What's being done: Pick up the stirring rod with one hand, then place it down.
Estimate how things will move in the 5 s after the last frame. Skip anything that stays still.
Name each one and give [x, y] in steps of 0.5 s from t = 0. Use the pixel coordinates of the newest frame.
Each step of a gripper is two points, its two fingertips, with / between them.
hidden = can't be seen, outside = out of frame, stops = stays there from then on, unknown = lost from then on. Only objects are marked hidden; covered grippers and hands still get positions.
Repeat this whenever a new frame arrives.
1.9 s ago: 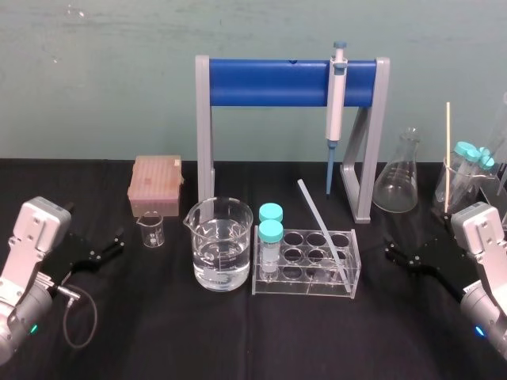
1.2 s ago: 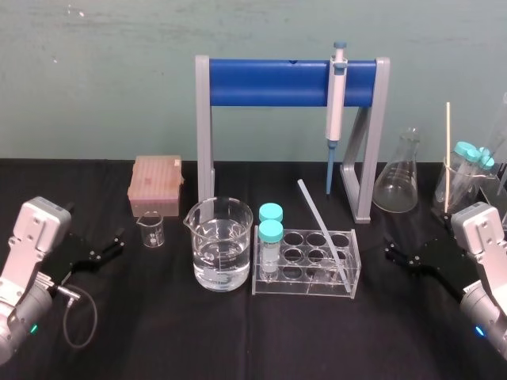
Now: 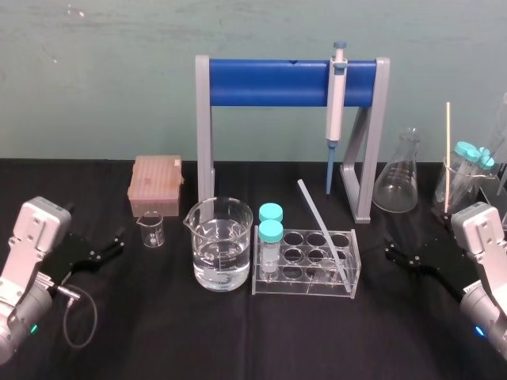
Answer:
translucent white stirring rod: [325, 236] [325, 236] [325, 236] [325, 236] [325, 236] [325, 236] [325, 236] [325, 236] [326, 235] [328, 230] [338, 178]
robot's right gripper: [385, 237]/[428, 215] [384, 237]/[427, 215] [351, 220]/[390, 193] [315, 207]/[345, 180] [295, 216]/[320, 193] [288, 222]/[313, 201] [288, 221]/[312, 201] [293, 217]/[307, 205] [302, 213]/[304, 210] [303, 210]/[305, 208] [320, 150]/[322, 148]

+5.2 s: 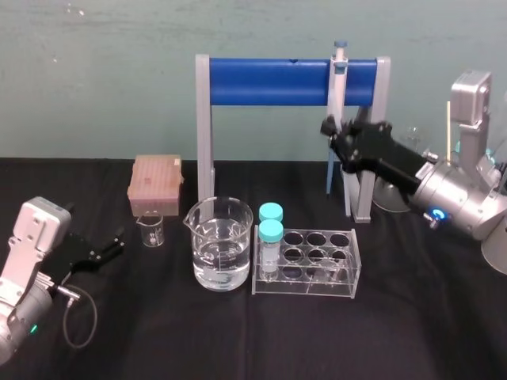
translucent white stirring rod: [342, 153] [363, 137] [366, 152] [368, 164] stops
robot's right gripper: [323, 123]/[326, 120] [348, 109]/[352, 107] [356, 135]/[359, 133] stops

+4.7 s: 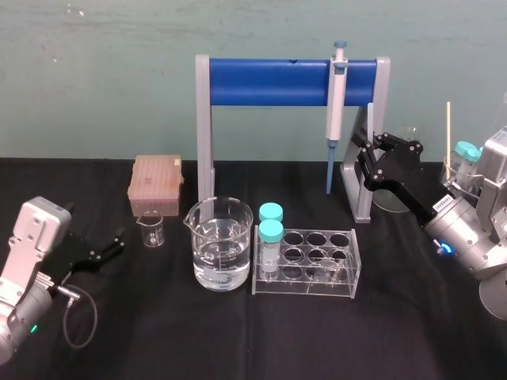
translucent white stirring rod: [368, 163] [368, 163] [357, 176] [346, 188] [335, 201] [332, 215] [330, 223] [328, 228] [326, 229] [324, 235] [324, 237]
robot's right gripper: [355, 135]/[358, 132] [354, 135]/[358, 133] [336, 150]/[339, 148] [317, 170]/[319, 166] [316, 177]/[319, 174] [312, 191]/[315, 188] [308, 204]/[310, 201] [307, 206]/[310, 203] [304, 207]/[311, 199] [296, 213]/[315, 191] [293, 218]/[320, 188]

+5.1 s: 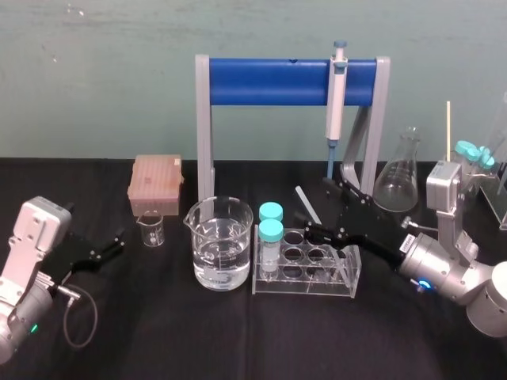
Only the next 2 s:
robot's right gripper: [293, 217]/[319, 186] [317, 139]/[356, 105] [370, 153]/[413, 132] [369, 200]/[407, 184] [369, 198]/[408, 182]

